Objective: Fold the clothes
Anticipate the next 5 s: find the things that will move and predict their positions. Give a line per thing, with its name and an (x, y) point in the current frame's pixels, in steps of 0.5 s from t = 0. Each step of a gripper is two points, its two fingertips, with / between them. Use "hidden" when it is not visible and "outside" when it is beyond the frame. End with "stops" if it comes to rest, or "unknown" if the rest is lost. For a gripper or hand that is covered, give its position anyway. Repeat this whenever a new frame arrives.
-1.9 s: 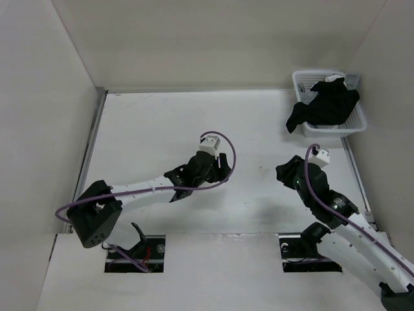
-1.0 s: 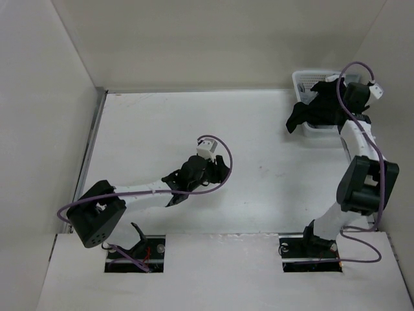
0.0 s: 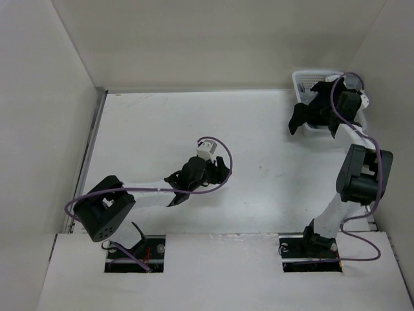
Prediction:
black tank top: (325, 106) (305, 112) (248, 137) (221, 165) (221, 165) (221, 165) (230, 144) (216, 130) (215, 144) (213, 150) (213, 150)
robot's left gripper: (221, 168)/(231, 171) (218, 166)/(228, 168) (189, 149)/(198, 147) (180, 160)/(187, 157) (204, 162)/(214, 160) (212, 159)/(215, 158) (202, 129)/(204, 128) (159, 127)/(160, 126) (173, 159)/(174, 158) (165, 168)/(168, 163) (154, 181)/(160, 175)
robot's right gripper: (325, 110)/(325, 110) (344, 71)/(344, 71) (253, 98)/(254, 98) (234, 141)/(235, 142) (239, 172)/(248, 175) (238, 178)/(241, 179) (243, 131)/(243, 131) (270, 109)/(270, 109) (238, 105)/(246, 107) (242, 147)/(248, 148) (242, 164)/(244, 165)

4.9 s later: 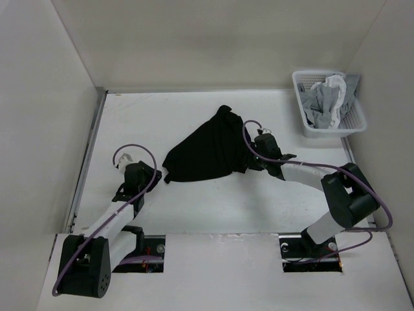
black tank top: (213, 150) (213, 150) (213, 150) (212, 149) (211, 149) (207, 147) (201, 145) (199, 144) (203, 143) (204, 142) (210, 148)
robot's left gripper: (154, 177)/(159, 171) (160, 184)/(167, 178) (162, 186)/(170, 181) (163, 184)/(172, 180) (163, 182)/(173, 178) (160, 175)/(170, 171) (167, 178)/(175, 173) (172, 182)/(181, 177) (175, 181)/(177, 180) (172, 173)/(173, 172) (167, 144)/(168, 143)
robot's right gripper: (240, 162)/(246, 164) (240, 136)/(240, 136) (244, 142)/(250, 143) (242, 164)/(247, 165) (240, 140)/(240, 140) (247, 112)/(253, 114) (212, 127)/(220, 127) (213, 141)/(222, 142) (200, 148)/(208, 148) (205, 145)/(205, 145) (238, 131)/(238, 131)

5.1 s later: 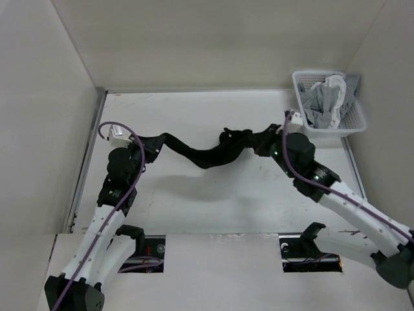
black tank top: (212, 150) (222, 139) (203, 99) (210, 151) (209, 148) (205, 134) (205, 128) stops
robot's left gripper: (163, 137)/(164, 136) (164, 88)/(164, 86) (150, 98)/(151, 97) (172, 179)/(172, 176) (164, 187)/(167, 181) (151, 177)/(158, 170) (154, 157)/(159, 150) (144, 136)/(148, 130) (142, 125)/(147, 121) (144, 124)/(148, 122) (145, 127)/(147, 126)
robot's right gripper: (249, 134)/(249, 134) (242, 89)/(242, 89) (250, 130)/(250, 130) (251, 164)/(258, 168) (251, 168)/(255, 170) (241, 126)/(241, 126) (247, 120)/(250, 121) (229, 172)/(230, 172) (213, 182)/(214, 182) (213, 179)/(215, 180) (225, 165)/(232, 167)

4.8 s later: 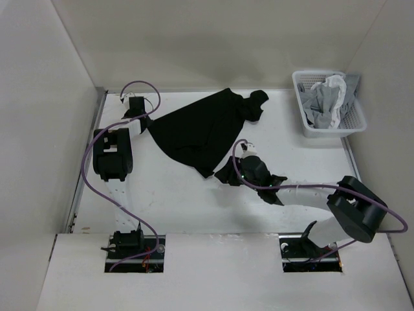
black tank top: (205, 127) (206, 134) (206, 136) (208, 139) (210, 140) (209, 140) (209, 140) (208, 141) (209, 139) (210, 137) (211, 134)
robot's left gripper: (146, 124)/(147, 123) (144, 150)/(145, 149) (151, 170)/(152, 168) (155, 171)/(157, 170) (153, 170)/(154, 169) (158, 168)/(159, 167) (157, 165)/(158, 164) (148, 165)/(148, 163) (148, 164)/(149, 163) (149, 163)/(149, 162) (150, 134)/(151, 132)
robot's right gripper: (216, 173)/(221, 174) (227, 162)/(234, 165) (228, 153)/(228, 153) (250, 132)/(250, 132) (254, 138)/(259, 141) (253, 169)/(258, 172) (254, 166)/(258, 168) (253, 166)/(258, 169) (250, 168)/(254, 170) (251, 171)/(251, 171) (267, 145)/(267, 145)

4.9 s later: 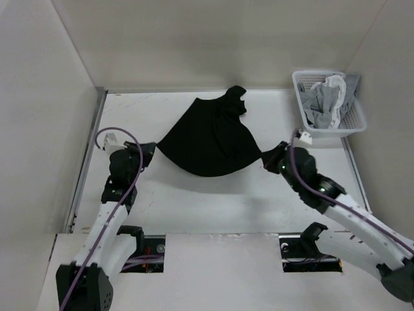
black tank top: (211, 135) (209, 127) (208, 120) (206, 118) (206, 138) (206, 158) (205, 163) (206, 142) (208, 129) stops
robot's left gripper: (153, 143)/(154, 142) (76, 94)/(76, 93) (120, 73)/(121, 71) (119, 39)/(120, 37) (116, 74)/(117, 72) (135, 162)/(136, 161) (138, 165)/(139, 164) (152, 90)/(153, 89) (147, 135)/(150, 129) (154, 160)/(158, 153) (156, 151)/(157, 149)
robot's right gripper: (261, 153)/(261, 153) (367, 83)/(367, 83) (293, 72)/(293, 72) (283, 27)/(283, 27) (285, 85)/(285, 85) (256, 197)/(256, 197) (255, 196)/(255, 196) (261, 102)/(261, 102) (256, 121)/(257, 122) (251, 151)/(252, 152) (253, 162)/(260, 165)

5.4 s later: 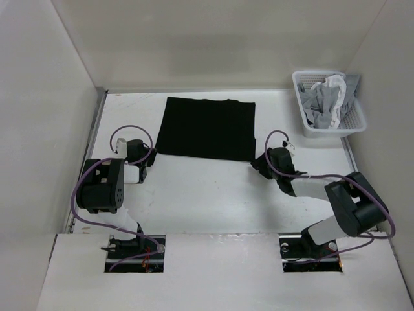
black tank top: (208, 129) (208, 129) (203, 144) (200, 154) (202, 152) (202, 153) (201, 157) (200, 161) (204, 162) (223, 162) (215, 161)
robot's left gripper: (155, 151)/(156, 149) (155, 150)/(156, 149) (147, 136)/(147, 134) (127, 133)/(128, 132) (149, 139)/(150, 137) (149, 130)/(150, 128) (143, 158)/(143, 156) (139, 174)/(140, 169) (156, 162)/(159, 159) (178, 159)/(181, 157) (172, 153)/(175, 151)
robot's right gripper: (252, 162)/(258, 167) (253, 159)/(253, 159) (257, 147)/(257, 147) (271, 150)/(271, 150) (256, 141)/(256, 141) (260, 130)/(260, 130) (254, 166)/(254, 166) (248, 169)/(255, 173) (247, 163)/(247, 163) (268, 151)/(268, 151) (210, 140)/(210, 140)

